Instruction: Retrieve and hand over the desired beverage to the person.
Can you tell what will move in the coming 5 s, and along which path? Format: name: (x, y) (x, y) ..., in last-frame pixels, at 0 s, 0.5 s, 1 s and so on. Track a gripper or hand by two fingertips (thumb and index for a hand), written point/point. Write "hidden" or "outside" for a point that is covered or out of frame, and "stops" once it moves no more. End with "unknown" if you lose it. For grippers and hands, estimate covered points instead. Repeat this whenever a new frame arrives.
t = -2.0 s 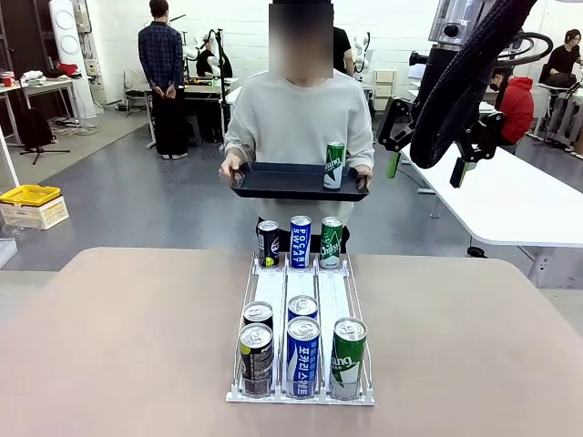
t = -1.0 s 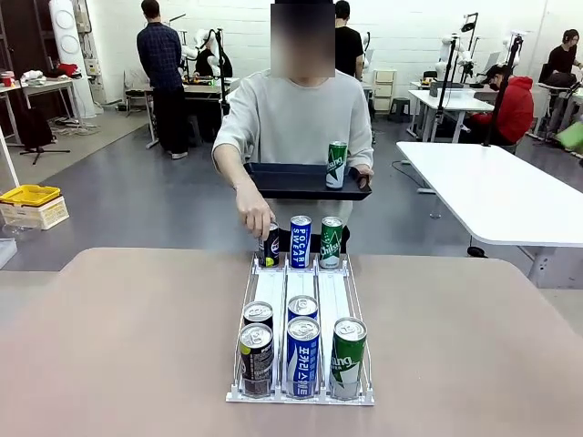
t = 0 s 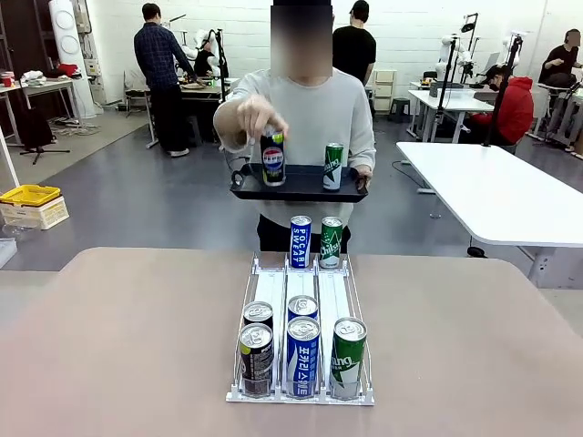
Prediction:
black Pepsi can: (272, 159) (282, 120) (286, 119) (284, 129) (277, 170) (271, 217) (271, 230) (271, 243) stops
hand on the left: (287, 135)/(258, 138) (298, 96)/(267, 99) (302, 95)/(272, 98) (300, 106)/(270, 108) (292, 149)/(265, 150) (277, 192)/(254, 196) (257, 187)/(238, 198) (238, 182)/(221, 199) (233, 178)/(224, 194) (230, 175)/(225, 190) (232, 174)/(228, 189)
robot's left gripper: outside outside outside outside outside outside outside outside outside/(2, 173) (109, 223)/(97, 217) (175, 254)/(134, 238)

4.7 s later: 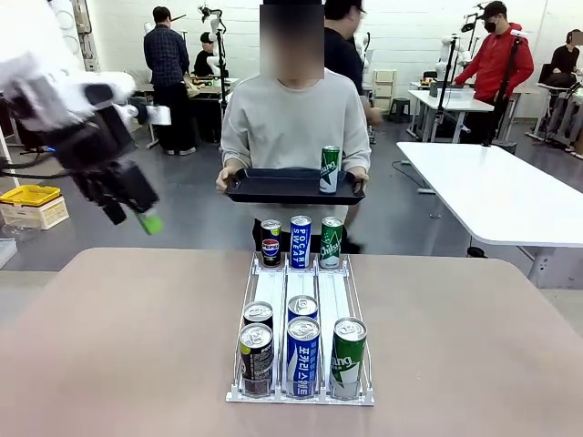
hand on the right: (356, 176)/(356, 189) (360, 175)/(361, 189) (362, 174)/(363, 188) (362, 173)/(363, 187) (362, 176)/(372, 190) stops
robot's left gripper: (149, 231)/(121, 223) (181, 266)/(138, 250) (182, 265)/(140, 249) (181, 264)/(138, 248) (220, 272)/(174, 261) (261, 293)/(210, 289) (282, 323)/(229, 317) (281, 324)/(228, 319) (281, 324)/(227, 319) (278, 328)/(224, 324) (274, 341)/(220, 338)

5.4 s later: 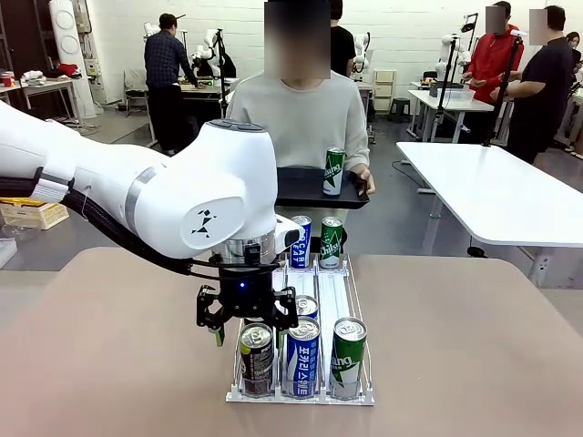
black Pepsi can: (257, 360) (257, 360) (257, 360) (257, 360) (257, 360) (257, 360) (256, 360) (255, 360) (248, 335) (234, 272) (229, 244)
black Pepsi can: (259, 335) (259, 335) (259, 335) (259, 335) (259, 335) (259, 335) (259, 335) (259, 335) (258, 341) (257, 356) (257, 359)
hand on the right: (362, 177)/(369, 192) (362, 177)/(369, 192) (362, 177)/(369, 192) (363, 177)/(370, 192) (363, 177)/(371, 192) (363, 177)/(371, 193) (362, 176)/(370, 193) (362, 176)/(369, 192) (361, 172)/(368, 189) (358, 164)/(367, 182) (366, 170)/(372, 190)
robot's left gripper: (278, 344)/(224, 342) (282, 340)/(229, 339) (282, 338)/(229, 337) (279, 337)/(227, 336) (278, 339)/(226, 338) (276, 345)/(227, 344) (264, 349)/(248, 349) (271, 348)/(239, 349) (271, 339)/(238, 338) (254, 262)/(217, 262) (239, 192)/(203, 193)

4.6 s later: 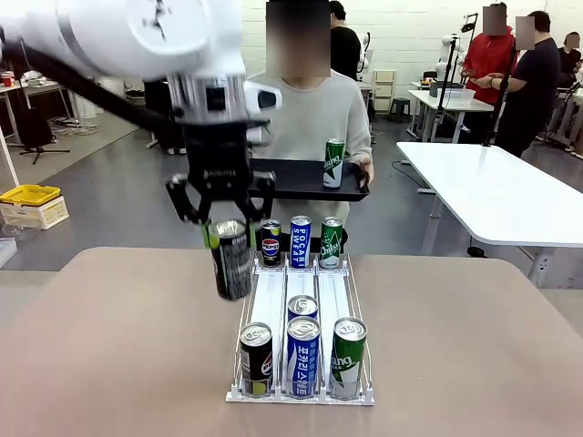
black serving tray: (298, 180) (298, 192) (298, 205) (299, 217) stops
green Chilsung cider can: (333, 163) (339, 173) (344, 183) (349, 193) stops
black Pepsi can: (231, 259) (229, 240) (226, 221) (223, 202) (223, 202) (223, 202) (231, 195) (241, 190) (251, 190) (253, 195) (252, 199)
hand on the right: (358, 162)/(366, 180) (367, 172)/(373, 193) (377, 181)/(380, 205) (386, 191)/(387, 218) (386, 193)/(387, 219) (385, 194)/(387, 221) stops
robot's left gripper: (250, 244)/(213, 245) (239, 188)/(203, 189) (241, 187)/(206, 188) (242, 187)/(206, 188) (242, 187)/(206, 188) (242, 187)/(206, 188) (244, 184)/(210, 185) (258, 179)/(228, 181) (265, 179)/(238, 180) (267, 184)/(240, 184) (270, 183)/(234, 181)

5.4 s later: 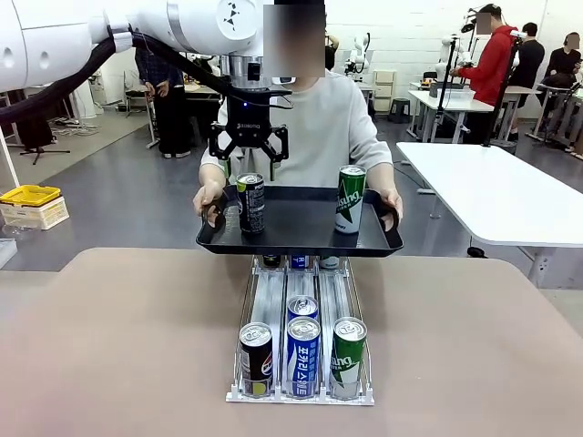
black serving tray: (300, 222) (298, 220) (310, 198) (341, 183) (385, 173) (422, 166) (442, 173) (469, 183) (493, 191) (508, 197) (510, 198)
green Chilsung cider can: (350, 199) (348, 198) (356, 174) (379, 158) (412, 147) (441, 140) (451, 148) (463, 158) (481, 168) (496, 173) (499, 174)
black Pepsi can: (251, 203) (250, 201) (262, 180) (304, 168) (366, 161) (422, 157) (454, 166) (484, 178) (510, 188) (526, 195) (527, 196)
hand on the left: (206, 202)/(210, 220) (205, 200)/(210, 218) (213, 187)/(223, 199) (259, 178)/(267, 188) (329, 172)/(332, 184) (395, 169)/(393, 181) (440, 182)/(435, 191) (484, 198)/(478, 206) (516, 209)/(512, 217) (532, 215)/(530, 223) (533, 215)/(531, 223)
hand on the right: (386, 199)/(387, 225) (384, 198)/(386, 222) (388, 174)/(392, 196) (394, 158)/(399, 176) (402, 147)/(408, 159) (415, 139)/(419, 147) (434, 148)/(434, 155) (444, 159)/(443, 166) (461, 169)/(458, 175) (477, 174)/(472, 180) (478, 175)/(473, 181)
robot's left gripper: (272, 180)/(230, 178) (273, 178)/(229, 176) (261, 146)/(212, 142) (189, 204)/(143, 197) (165, 228)/(119, 222) (167, 228)/(121, 221) (144, 209)/(105, 205) (14, 160)/(0, 169) outside stops

